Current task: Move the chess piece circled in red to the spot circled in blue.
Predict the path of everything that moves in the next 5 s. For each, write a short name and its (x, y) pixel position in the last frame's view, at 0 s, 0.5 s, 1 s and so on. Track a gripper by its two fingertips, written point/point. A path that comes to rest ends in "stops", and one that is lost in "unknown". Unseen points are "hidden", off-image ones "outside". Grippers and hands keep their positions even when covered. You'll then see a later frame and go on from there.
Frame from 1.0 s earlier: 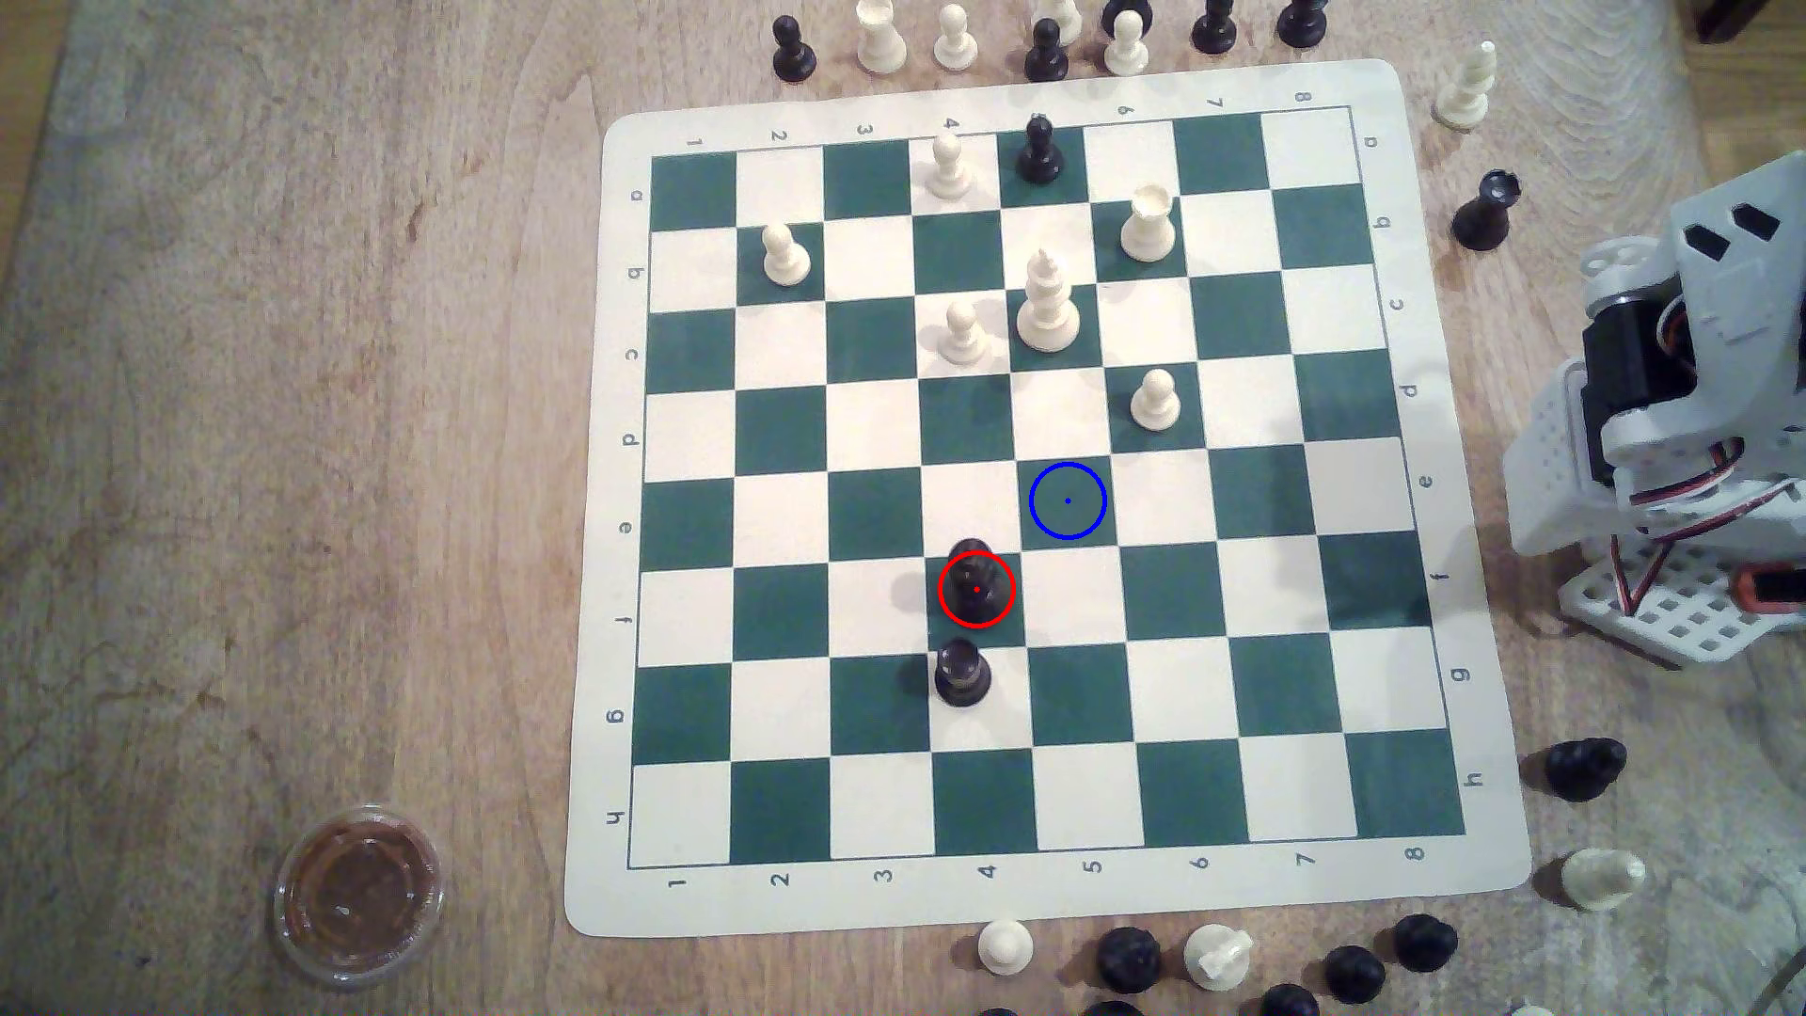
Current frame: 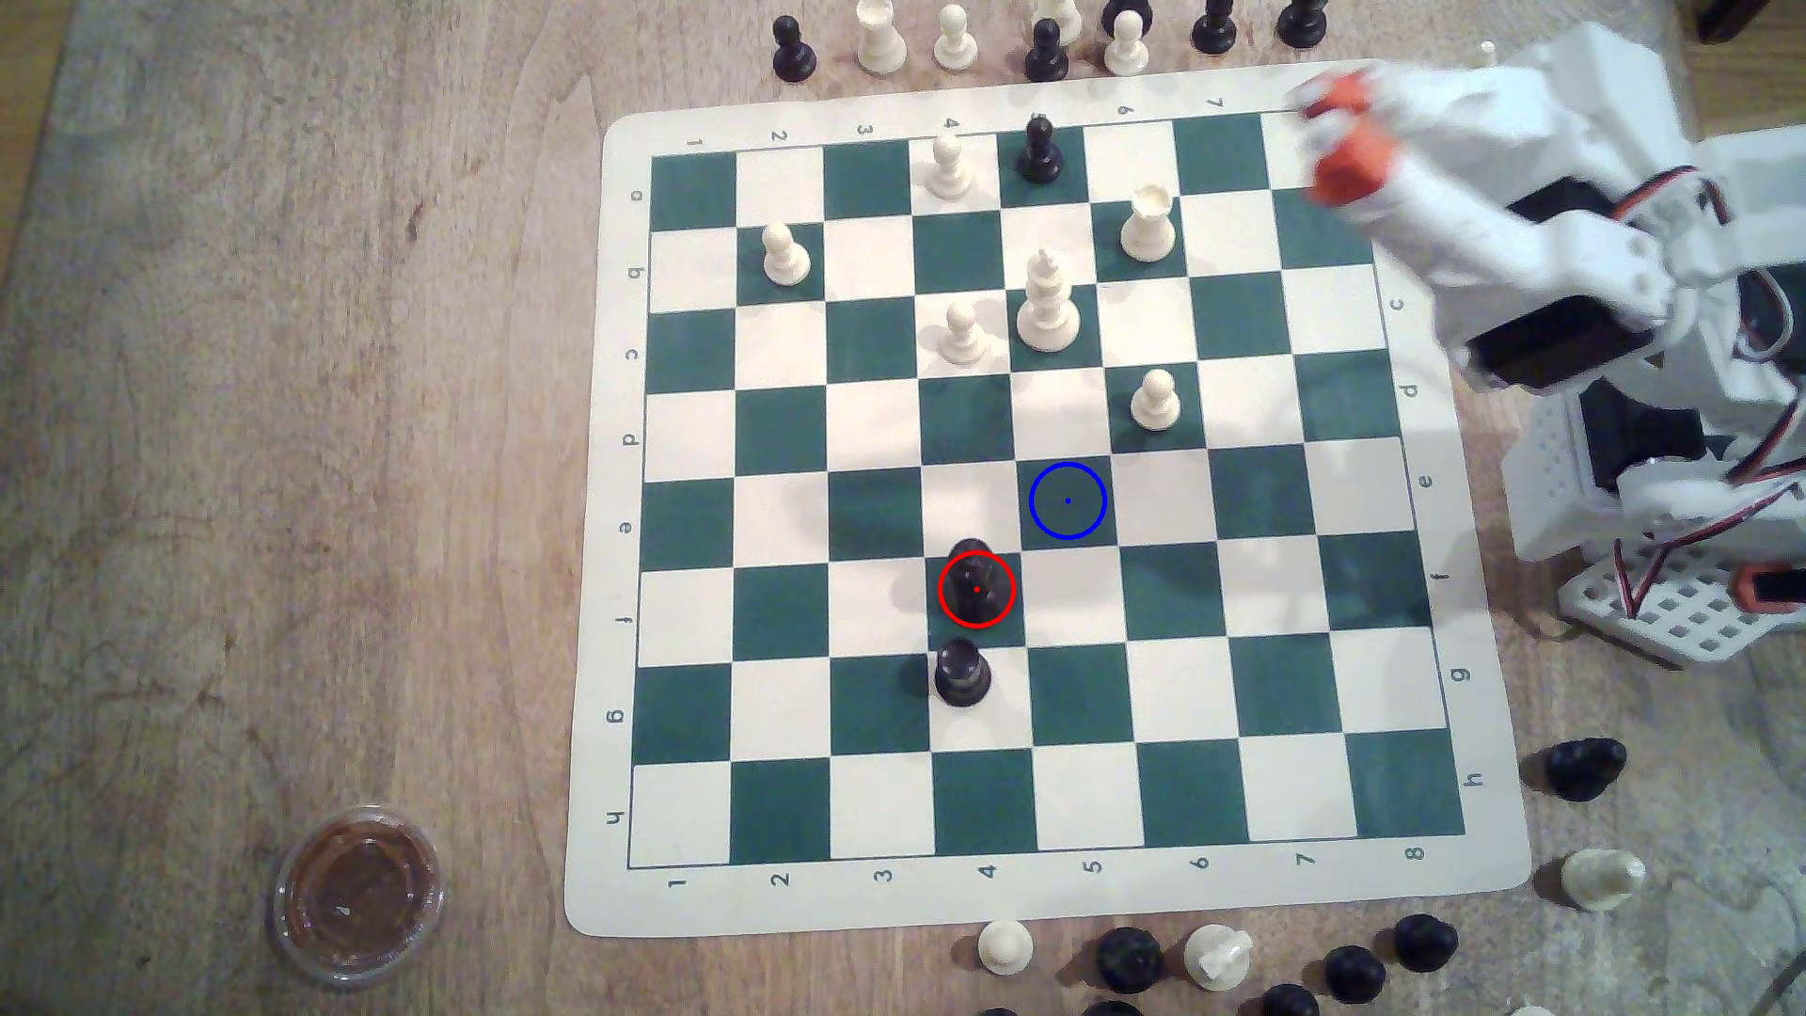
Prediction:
gripper: (1249, 200)/(1249, 200) (1169, 327)/(1169, 325) (1106, 568)/(1105, 567) (1038, 586)/(1034, 529) (1008, 606)/(1006, 553) (1020, 589)/(1020, 536) (980, 593)/(982, 529) (961, 586)/(964, 537) (973, 599)/(975, 563) (961, 600)/(963, 571) (949, 598)/(949, 574)

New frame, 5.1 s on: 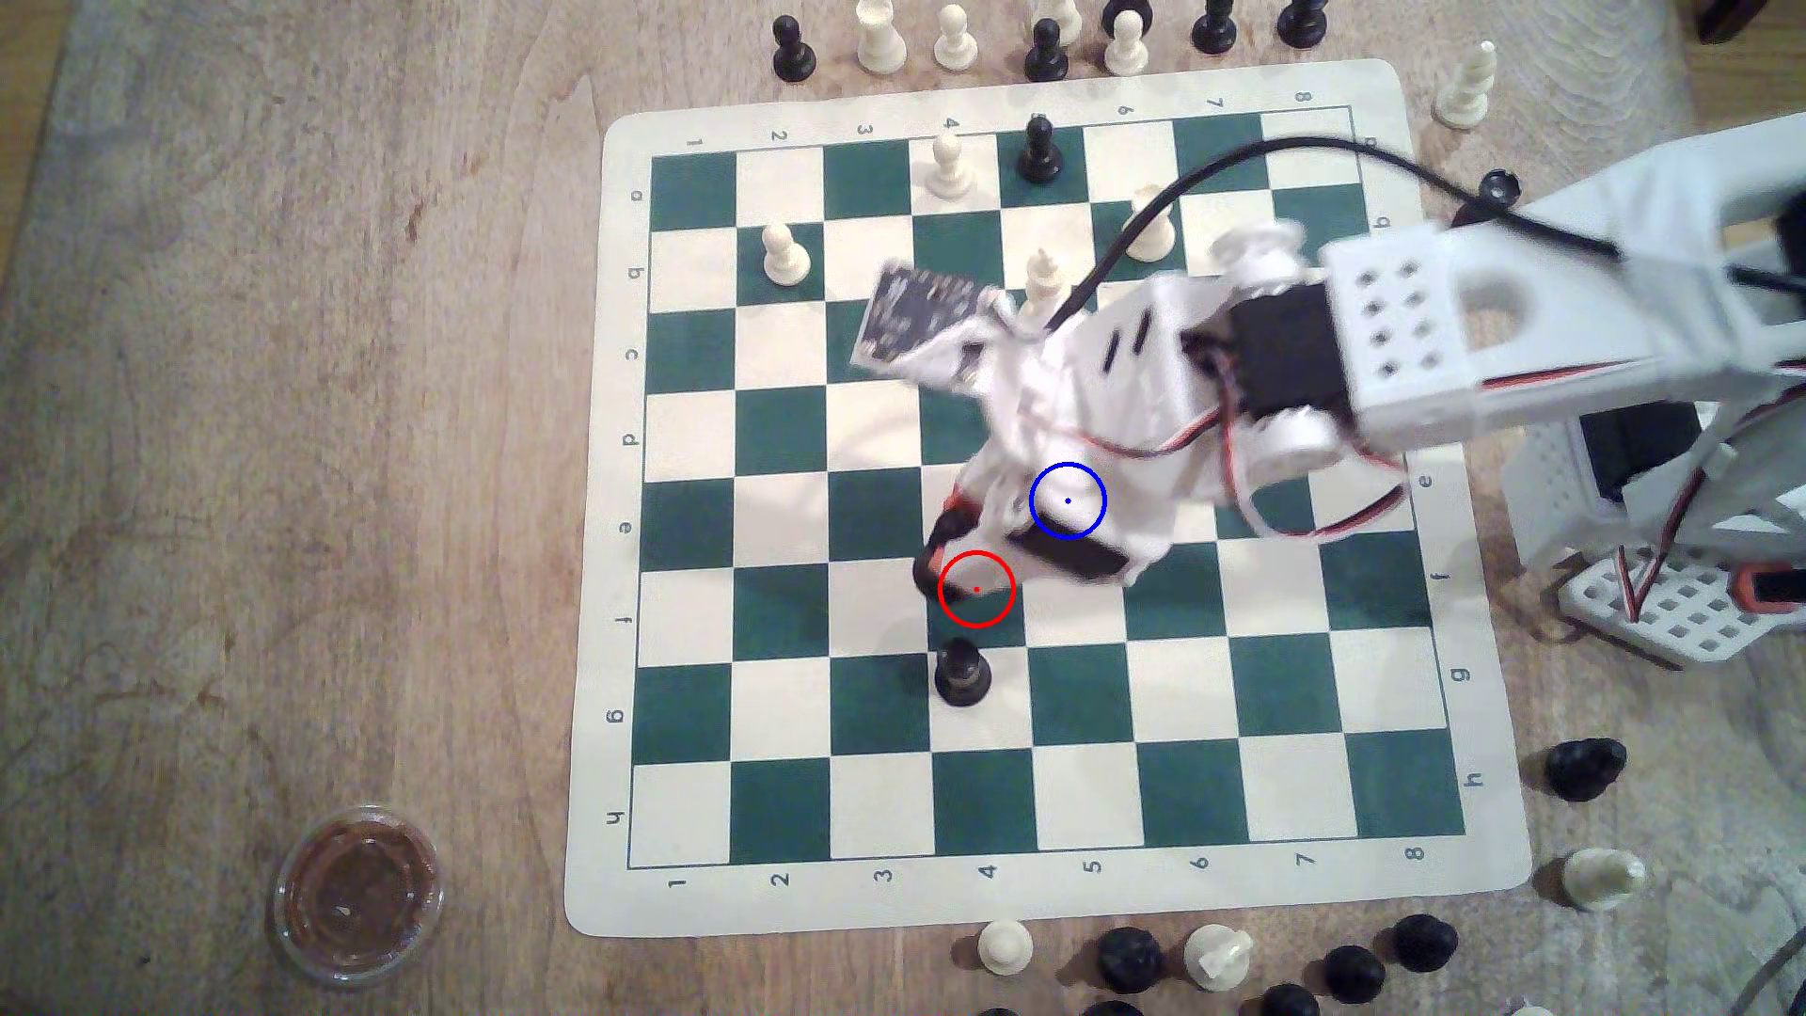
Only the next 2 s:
black chess king: (943, 556) (1021, 481) (1064, 484) stops
gripper: (943, 573)/(944, 549) (1051, 459)/(1054, 436) (1046, 486)/(1049, 463) stops

